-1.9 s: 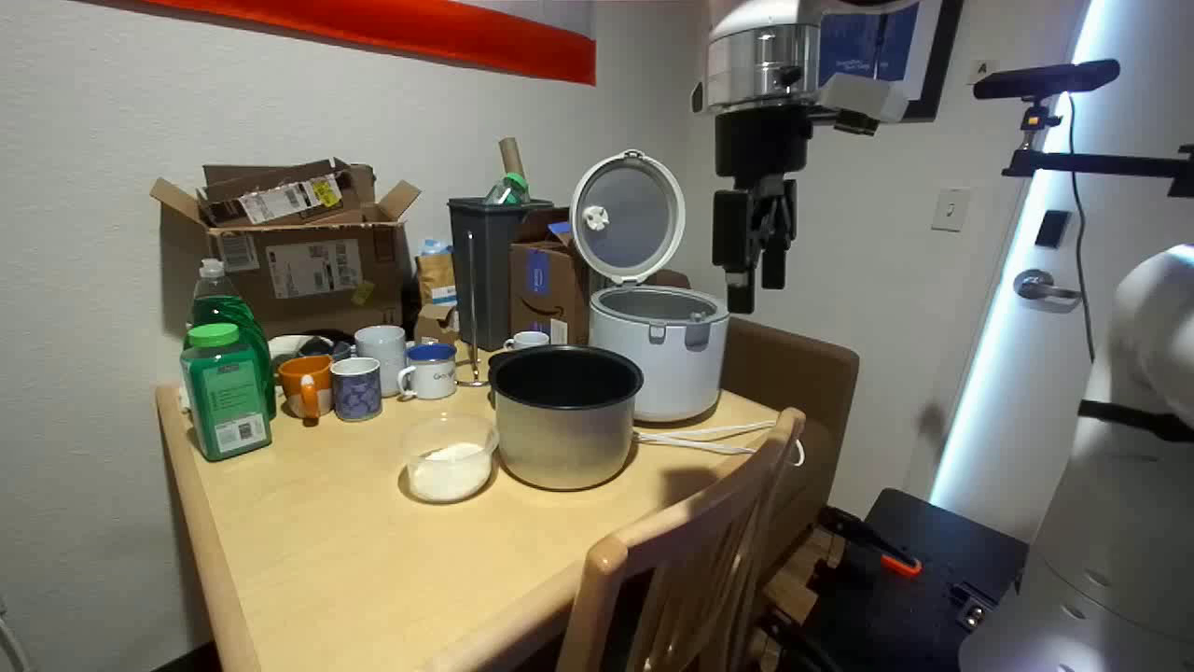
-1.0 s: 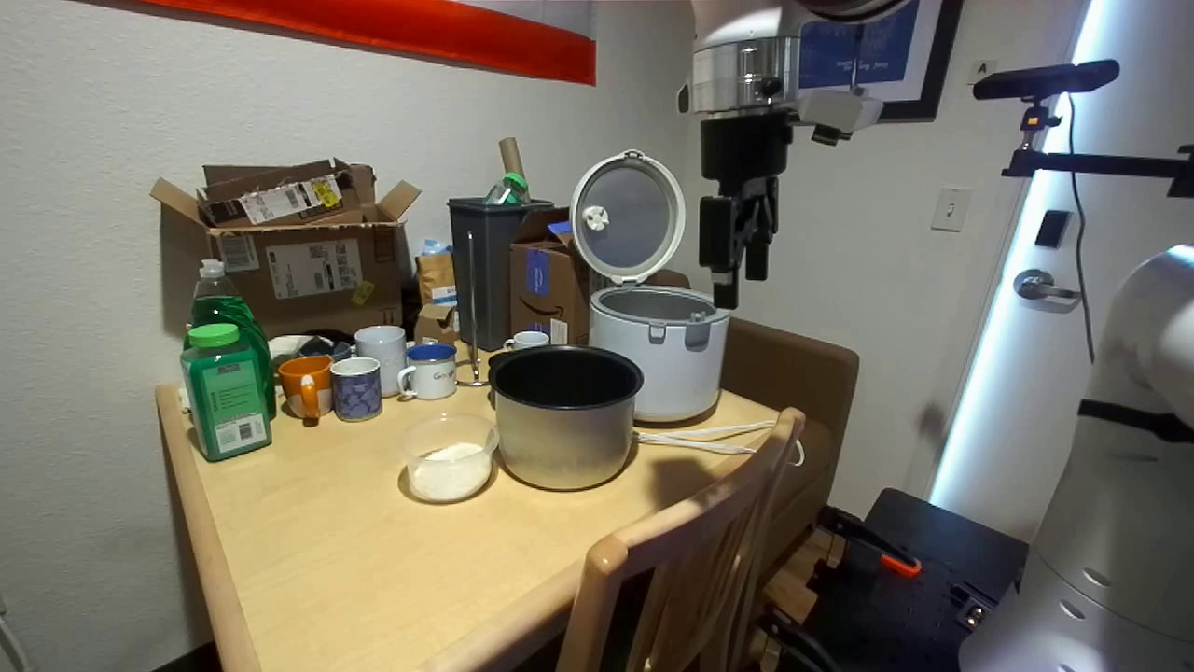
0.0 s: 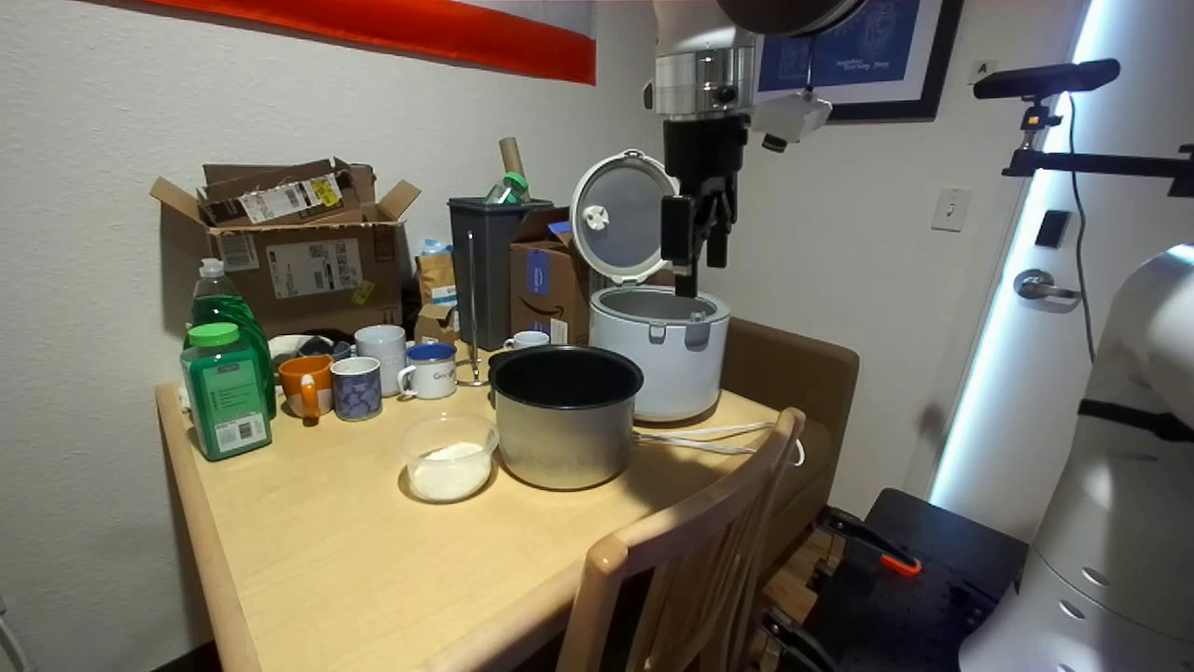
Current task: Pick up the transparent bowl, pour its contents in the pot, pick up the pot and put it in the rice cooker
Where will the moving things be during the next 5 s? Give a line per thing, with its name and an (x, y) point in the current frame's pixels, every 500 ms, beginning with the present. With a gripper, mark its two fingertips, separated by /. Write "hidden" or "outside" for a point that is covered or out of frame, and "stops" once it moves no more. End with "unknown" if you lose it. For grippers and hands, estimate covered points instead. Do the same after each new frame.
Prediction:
gripper: (712, 268)/(686, 295) (711, 268)/(684, 295) (641, 273)/(613, 304) (602, 298)/(574, 331) (580, 298)/(553, 332) (501, 325)/(480, 366) (479, 344)/(457, 385) (463, 365)/(435, 403) (458, 401)/(428, 439) (460, 434)/(428, 474) (454, 444)/(422, 486)

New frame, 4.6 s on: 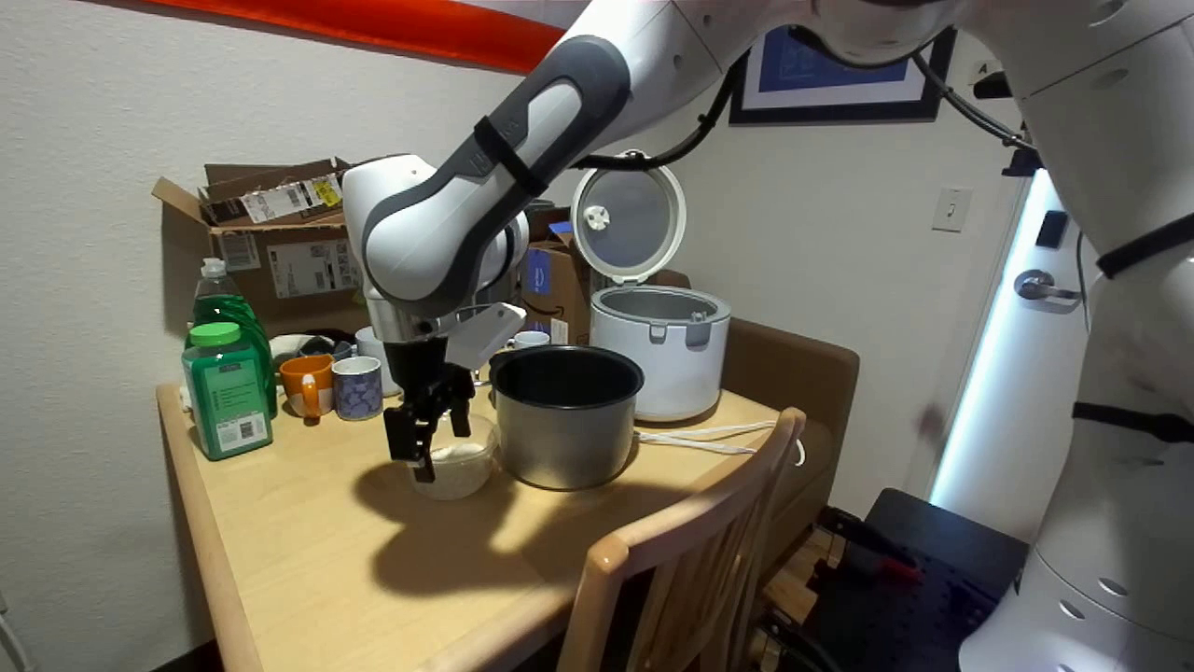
transparent plastic bowl: (450, 457) (450, 457) (450, 457) (450, 455) (450, 449) (450, 443) (441, 425) (431, 407) (422, 382) (422, 359) (459, 354)
gripper: (460, 437)/(427, 478) (451, 448)/(420, 490) (435, 470)/(416, 495) (429, 473)/(426, 478) (431, 470)/(429, 472) (432, 454)/(430, 456) (422, 419)/(420, 422) (412, 413)/(409, 416) (386, 393)/(384, 396) (392, 364)/(390, 367) (436, 355)/(433, 358)

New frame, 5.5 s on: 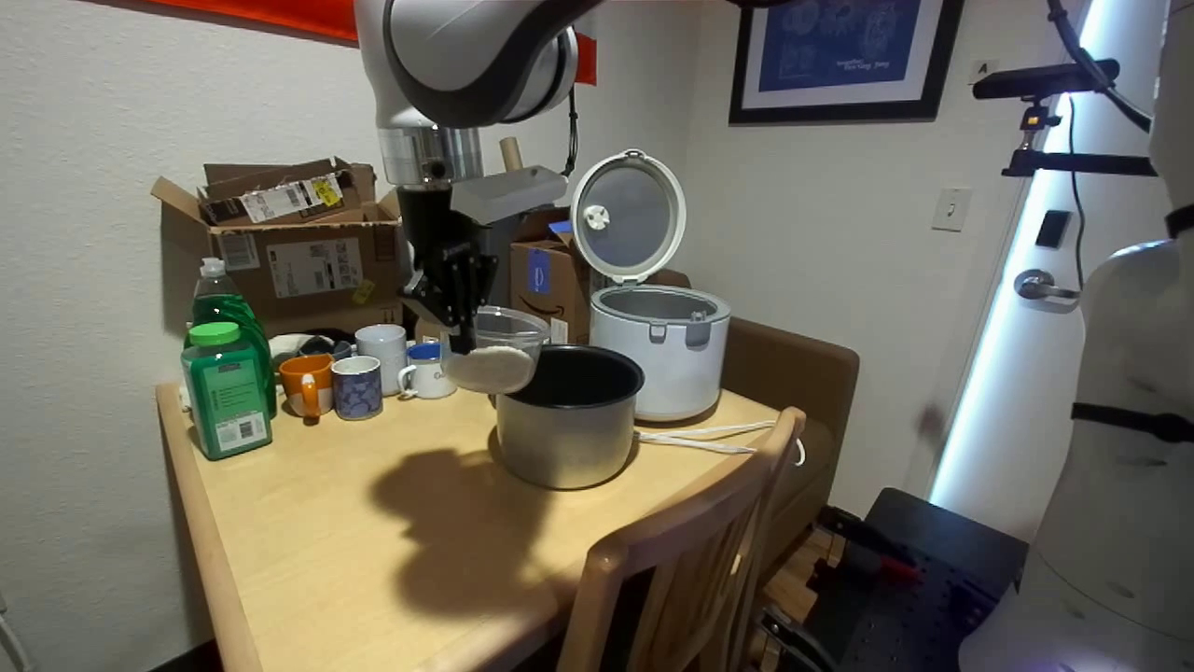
transparent plastic bowl: (494, 349) (494, 349) (494, 349) (481, 345) (496, 345) (500, 335) (503, 325) (504, 316) (499, 309) (503, 308) (514, 303)
gripper: (463, 349)/(460, 351) (463, 356)/(460, 359) (465, 347)/(461, 349) (454, 335)/(451, 336) (476, 329)/(473, 329) (506, 324)/(503, 324) (514, 312)/(511, 311) (500, 298)/(498, 297) (499, 291)/(498, 289) (508, 290)/(507, 288) (523, 288)/(523, 286)

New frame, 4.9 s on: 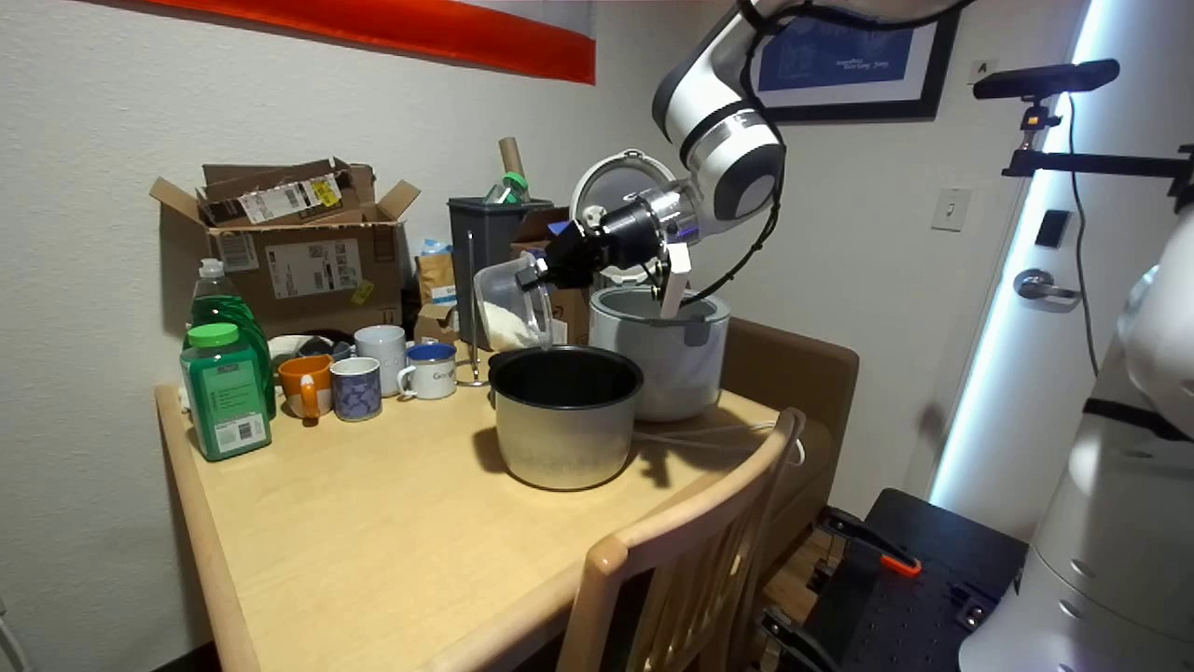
transparent plastic bowl: (513, 304) (522, 297) (528, 292) (532, 289) (534, 290) (534, 290) (534, 291) (534, 291) (534, 291) (537, 284) (541, 277)
gripper: (522, 289)/(521, 286) (532, 280)/(532, 277) (541, 274)/(541, 272) (548, 272)/(548, 269) (548, 269)/(548, 267) (546, 267)/(546, 265) (546, 269)/(546, 266) (546, 270)/(546, 268) (546, 271)/(546, 268) (558, 256)/(558, 253) (557, 257)/(557, 255)

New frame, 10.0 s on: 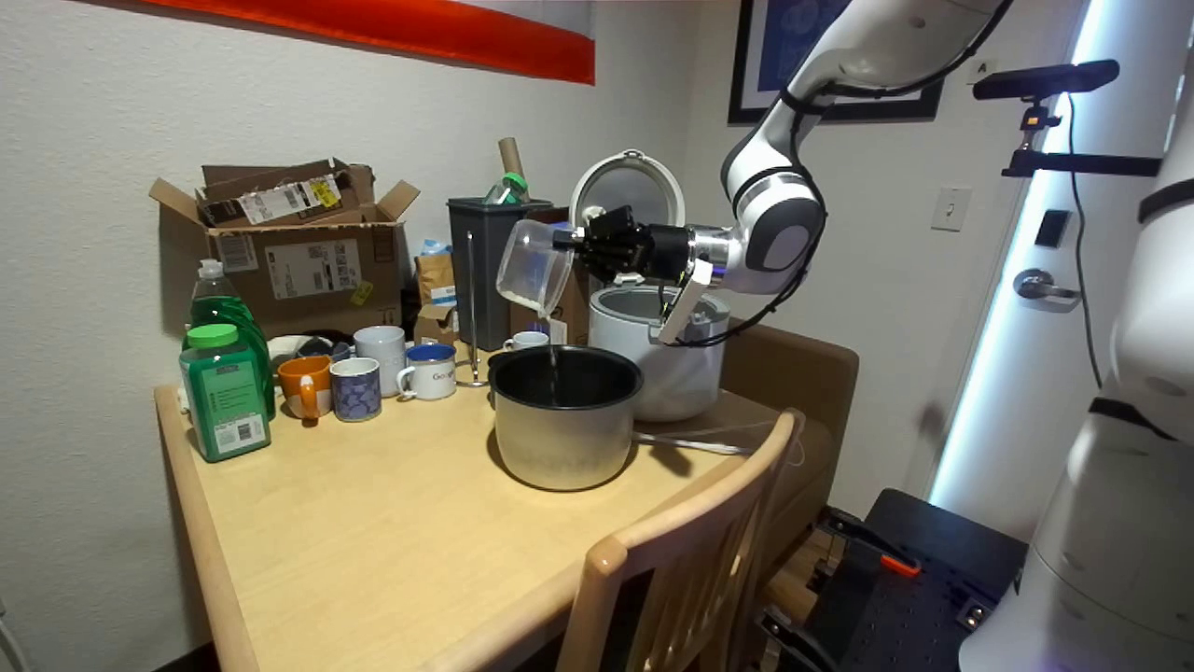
transparent plastic bowl: (535, 267) (535, 263) (539, 260) (539, 259) (539, 259) (541, 257) (542, 259) (539, 266) (527, 287) (501, 305) (475, 311)
gripper: (554, 246)/(555, 243) (555, 244)/(556, 241) (559, 239)/(560, 236) (560, 240)/(561, 237) (560, 239)/(561, 236) (561, 238)/(562, 235) (566, 235)/(566, 232) (565, 236)/(566, 233) (542, 270)/(542, 267) (509, 287)/(508, 284) (486, 296)/(484, 294)

